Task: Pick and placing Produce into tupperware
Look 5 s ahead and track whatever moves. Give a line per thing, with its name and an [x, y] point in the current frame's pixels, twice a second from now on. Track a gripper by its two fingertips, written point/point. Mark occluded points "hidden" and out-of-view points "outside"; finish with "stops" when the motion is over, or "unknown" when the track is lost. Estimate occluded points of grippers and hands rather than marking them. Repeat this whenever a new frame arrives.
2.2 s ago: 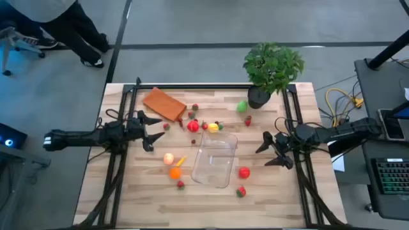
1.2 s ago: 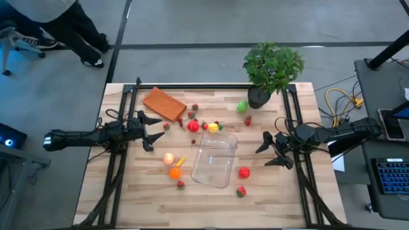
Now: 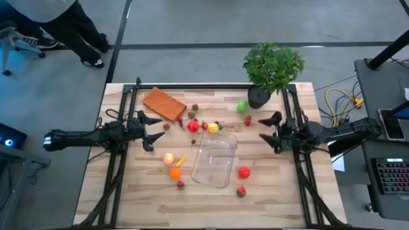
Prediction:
robot's right gripper: [259, 133]/[258, 121] [274, 131]/[269, 115] [246, 129]/[252, 117] [271, 147]/[282, 140] [285, 164]/[291, 152] [283, 161]/[288, 148] [274, 145]/[276, 131] [281, 150]/[285, 137] [274, 147]/[288, 143] [277, 143]/[288, 153] [271, 145]/[283, 153]

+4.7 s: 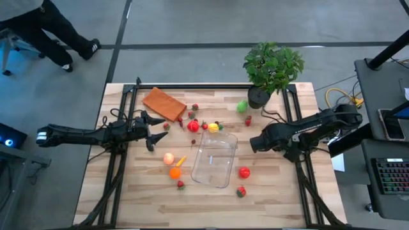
robot's right gripper: [274, 144]/[286, 152] [271, 145]/[282, 153] [269, 146]/[281, 153] [266, 149]/[279, 145] [253, 155]/[262, 146] [263, 162]/[269, 151] [277, 152]/[277, 139] [283, 151]/[285, 138] [285, 155]/[288, 142] stops

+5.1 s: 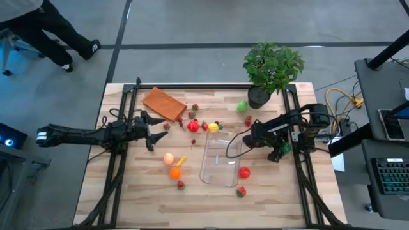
small striped watermelon: [285, 148] [282, 148] [275, 149] hidden hidden [210, 171] [212, 176] [210, 176] [210, 171] [211, 167] [211, 165]
robot's left gripper: [166, 122]/[169, 132] [166, 121]/[169, 132] [166, 121]/[169, 132] [166, 121]/[169, 132] [166, 121]/[169, 132] [168, 133]/[167, 138] [169, 143]/[167, 145] [166, 150]/[161, 155] [167, 143]/[161, 155] [167, 139]/[165, 150] [168, 147]/[166, 150]
robot's right gripper: [285, 154]/[288, 142] [286, 154]/[289, 144] [257, 152]/[263, 143] [229, 156]/[234, 146] [216, 156]/[225, 145] [215, 160]/[227, 148] [222, 182]/[234, 171] [213, 181]/[226, 171] [204, 176]/[217, 169] [219, 195]/[235, 191] [228, 205]/[243, 199]

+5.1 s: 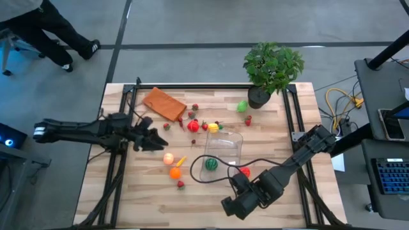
robot's left gripper: [168, 143]/[164, 147] [157, 135]/[158, 144] [149, 129]/[155, 140] [150, 132]/[154, 143] [144, 141]/[146, 152] [151, 144]/[154, 155] [150, 146]/[153, 155] [153, 149]/[154, 153] [153, 149]/[154, 153] [163, 149]/[164, 153] [198, 155]/[198, 159]
robot's right gripper: [228, 207]/[243, 200] [235, 215]/[247, 204] [245, 222]/[256, 209] [249, 223]/[260, 210] [247, 220]/[260, 208] [247, 219]/[260, 208] [247, 219]/[260, 208] [247, 219]/[260, 209] [247, 219]/[260, 208] [247, 219]/[260, 208] [241, 207]/[255, 200]

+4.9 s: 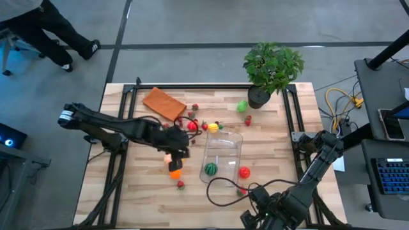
dark berry: hidden [209, 170] [214, 175] [217, 177] stops
robot's left gripper: [190, 151]/[191, 155] [211, 164]/[210, 168] [218, 166]/[217, 173] [192, 151]/[192, 163] [172, 148]/[173, 160] [165, 146]/[166, 157] stops
robot's right gripper: [245, 217]/[259, 208] [242, 204]/[255, 199] [244, 206]/[257, 200] [246, 204]/[260, 199] [250, 202]/[265, 195] [241, 202]/[253, 194] [238, 196]/[250, 190] [237, 196]/[248, 189] [235, 196]/[245, 188] stops

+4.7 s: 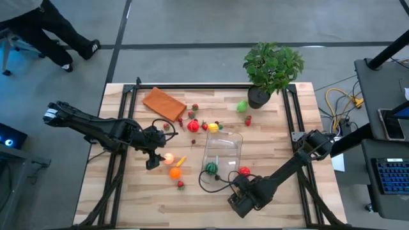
large strawberry: hidden hidden [233, 201] [229, 174] [229, 177] stops
pale peach: [169, 158] [169, 158] [169, 158] [169, 158] [169, 158] hidden hidden hidden hidden hidden [202, 159]
robot's left gripper: [164, 147]/[165, 158] [164, 147]/[165, 158] [164, 147]/[165, 158] [166, 147]/[167, 159] [165, 148]/[166, 159] [168, 152]/[166, 163] [171, 151]/[169, 162] [172, 153]/[170, 164] [174, 156]/[173, 165] [184, 153]/[183, 163] [207, 154]/[204, 165]
robot's right gripper: [236, 196]/[246, 188] [237, 195]/[245, 189] [232, 205]/[239, 199] [226, 175]/[234, 168] [231, 177]/[245, 168] [250, 187]/[266, 182] [251, 189]/[267, 184] [251, 189]/[267, 184] [252, 188]/[267, 183] [252, 187]/[268, 182] [253, 185]/[269, 181]

